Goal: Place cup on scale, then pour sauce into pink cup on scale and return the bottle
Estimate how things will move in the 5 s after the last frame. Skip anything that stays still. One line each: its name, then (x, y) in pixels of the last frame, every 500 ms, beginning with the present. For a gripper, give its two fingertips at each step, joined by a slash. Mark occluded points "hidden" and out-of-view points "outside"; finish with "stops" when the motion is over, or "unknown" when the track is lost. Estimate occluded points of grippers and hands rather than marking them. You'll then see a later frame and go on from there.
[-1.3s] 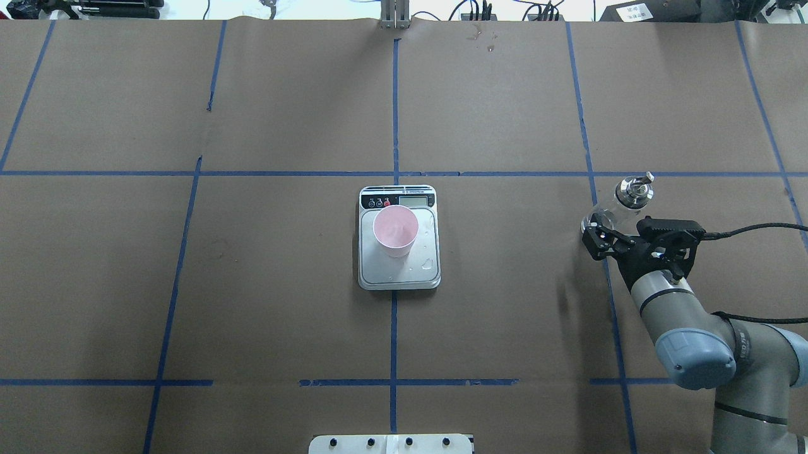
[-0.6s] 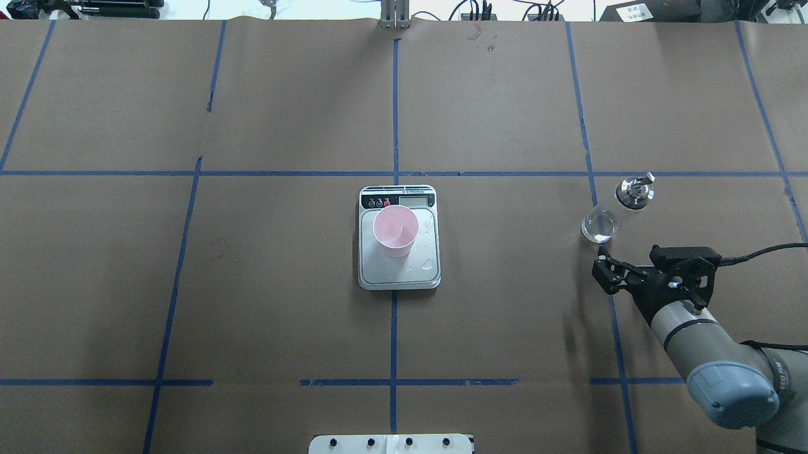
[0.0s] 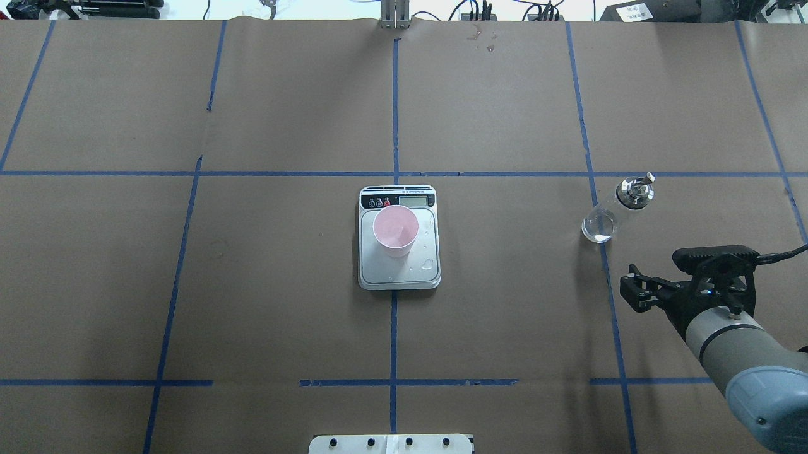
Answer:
robot's right gripper: (627, 267)/(684, 265) (657, 282)/(725, 277) (665, 254)/(735, 243) (735, 211)/(803, 190) outside outside outside outside outside outside outside

